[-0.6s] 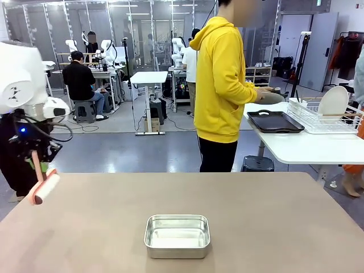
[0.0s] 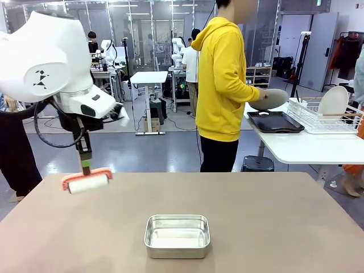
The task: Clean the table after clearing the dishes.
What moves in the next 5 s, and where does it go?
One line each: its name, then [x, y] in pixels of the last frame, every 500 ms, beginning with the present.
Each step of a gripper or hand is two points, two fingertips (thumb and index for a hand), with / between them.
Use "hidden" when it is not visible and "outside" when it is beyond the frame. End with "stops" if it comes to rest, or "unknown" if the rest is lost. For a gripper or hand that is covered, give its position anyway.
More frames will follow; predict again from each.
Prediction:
pink lint roller: [86, 173] [104, 180] [121, 187] [140, 194] [161, 203] [171, 209] [174, 214] [176, 218] stops
cream plate: [268, 99] [291, 90] [314, 81] [332, 77] [329, 94] [328, 103] stops
dark dish cloth: hidden hidden hidden [255, 90] [250, 93] [249, 94] [255, 99] [262, 109] stops
hand on the left: [267, 92]/[268, 97] [291, 79]/[292, 85] [314, 66]/[315, 72] [334, 59]/[335, 65] [335, 75]/[337, 79] [336, 85]/[339, 88] [313, 103]/[315, 107] [263, 131]/[260, 137] [243, 131]/[238, 137] [241, 131]/[236, 137] [235, 129]/[230, 135]
hand on the right: outside outside outside [257, 86]/[263, 87] outside outside outside [259, 109]/[264, 109] [256, 105]/[262, 104] outside outside
robot's left gripper: [83, 163]/[82, 158] [113, 178]/[115, 172] [112, 178]/[114, 172] [138, 185]/[140, 179] [163, 196]/[165, 190] [173, 198]/[174, 192] [174, 205]/[175, 200] [177, 209]/[178, 204] [178, 210]/[179, 205] [178, 210]/[179, 205] [176, 214]/[179, 198]

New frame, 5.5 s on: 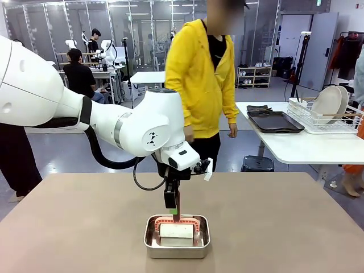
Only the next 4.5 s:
hand on the left: [192, 138]/[190, 143] [130, 150]/[128, 156] [135, 150]/[134, 156] [151, 153]/[151, 158] [150, 157]/[149, 162] [146, 158]/[145, 164] [143, 159]/[142, 164] stops
hand on the right: [230, 135]/[233, 138] [195, 143]/[198, 148] [202, 146]/[204, 151] [208, 155]/[211, 160] [211, 154]/[214, 159] [207, 155]/[210, 160] [203, 157]/[204, 163] stops
robot's left gripper: [174, 212]/[177, 195] [174, 206]/[178, 185] [174, 206]/[178, 186] [174, 206]/[178, 186] [174, 206]/[178, 186] [172, 172]/[169, 156] [90, 129]/[96, 135] outside/[2, 162] outside outside

